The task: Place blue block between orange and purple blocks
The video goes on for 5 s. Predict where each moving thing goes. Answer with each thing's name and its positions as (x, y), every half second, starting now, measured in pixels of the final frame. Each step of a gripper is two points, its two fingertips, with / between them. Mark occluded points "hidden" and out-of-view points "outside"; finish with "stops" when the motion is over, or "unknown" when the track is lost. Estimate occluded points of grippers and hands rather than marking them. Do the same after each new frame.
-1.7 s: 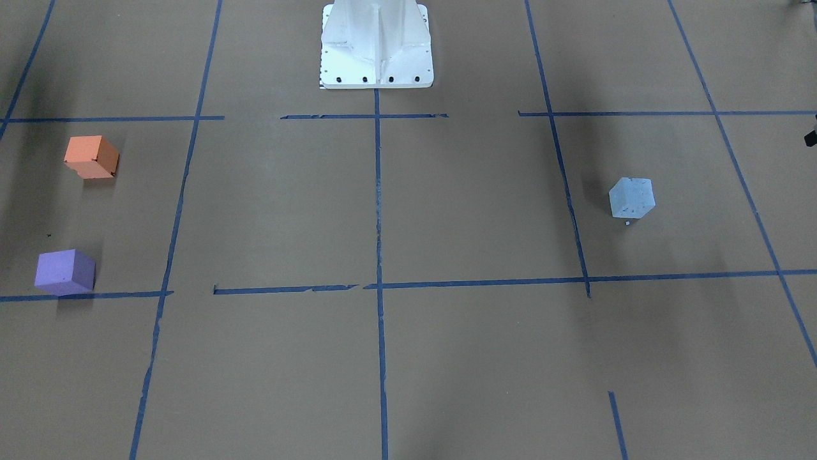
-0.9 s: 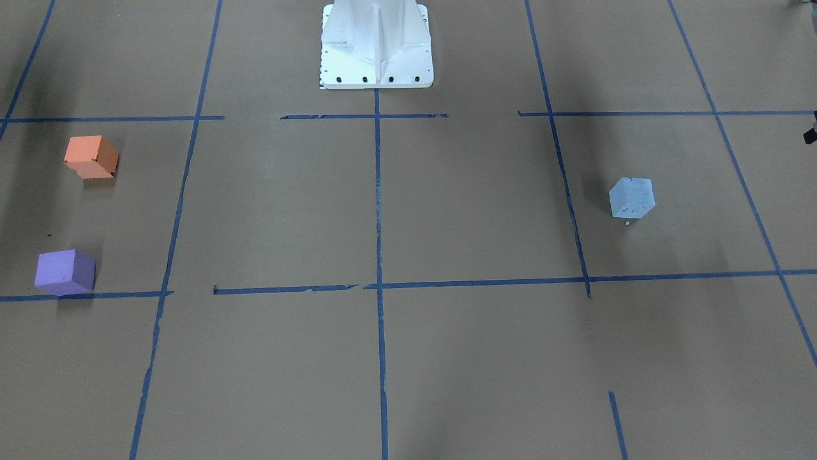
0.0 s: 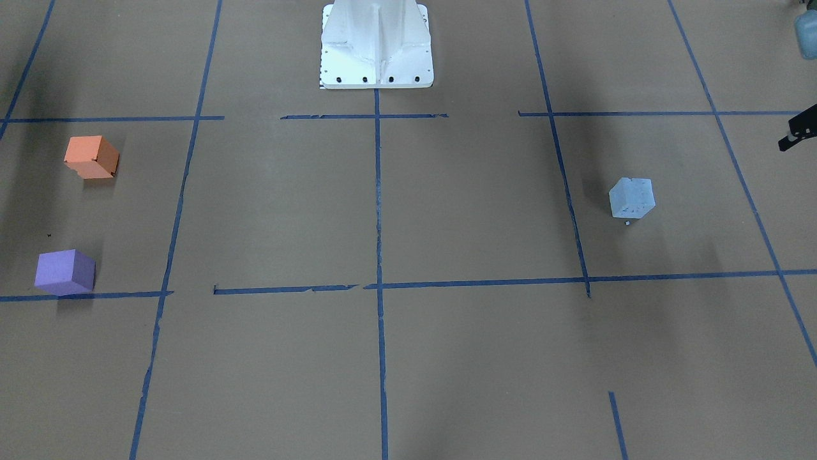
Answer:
light blue block: (632, 198) (632, 198) (632, 198) (627, 200) (623, 201) (542, 203) (431, 205) (389, 206) (374, 206) stops
robot's left gripper: outside/(781, 148) (742, 181)/(701, 173) (670, 191)/(630, 188) (643, 196)/(603, 192) (638, 200)/(601, 197) (574, 218)/(549, 215) (436, 204)/(411, 200) (390, 208)/(365, 206) (392, 209)/(355, 205) (433, 203)/(384, 197) (570, 186)/(521, 174)
robot's right gripper: outside outside outside outside outside outside outside outside (13, 179)/outside (177, 197)/(127, 200) (330, 195)/(282, 195)

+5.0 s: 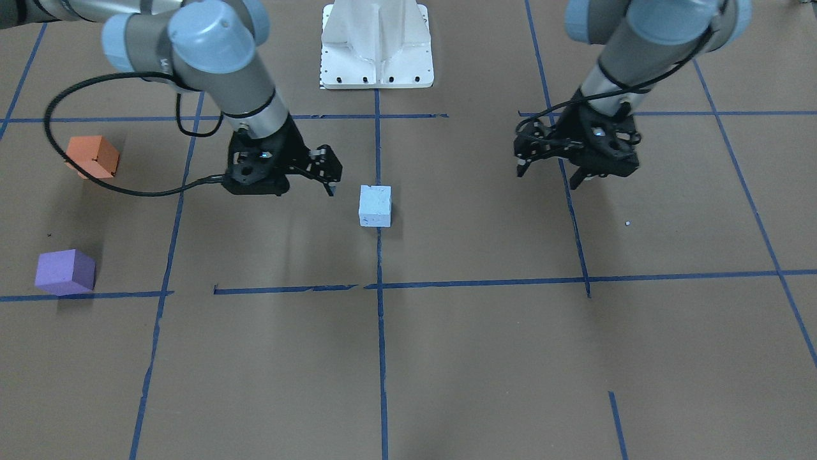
light blue block: (374, 206) (374, 206) (374, 206) (339, 205) (258, 205) (178, 204) (100, 202) (91, 204) (83, 206) stops
robot's left gripper: (570, 186)/(521, 174) (625, 172)/(577, 158) (626, 171)/(579, 157) (627, 170)/(579, 156) stops
robot's right gripper: (330, 195)/(282, 195) (395, 204)/(348, 201) (395, 209)/(350, 207) (387, 209)/(352, 209) (333, 216)/(306, 215) (188, 202)/(159, 201) (118, 200)/(89, 199) (105, 208)/(77, 205) (97, 207)/(70, 205) (98, 209)/(69, 207) (102, 209)/(52, 205)

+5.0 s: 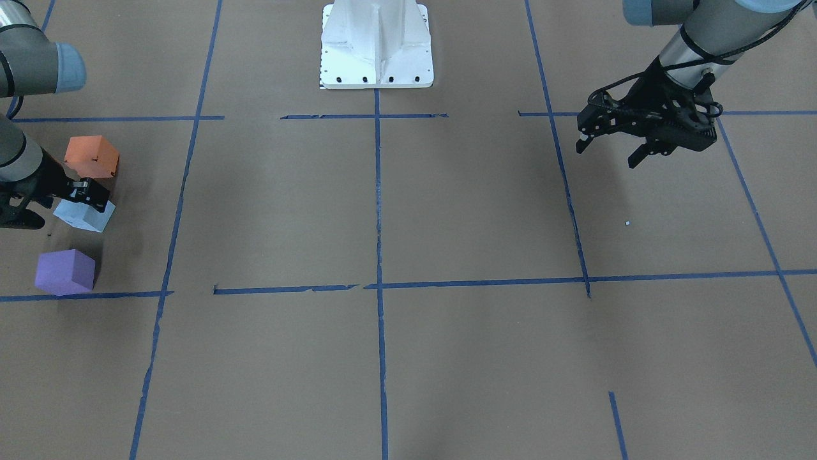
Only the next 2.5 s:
robot's left gripper: (628, 165)/(580, 151) (665, 167)/(616, 153) (804, 174)/(751, 157) outside outside outside
robot's right gripper: (102, 209)/(52, 205) (33, 192)/outside outside outside stops

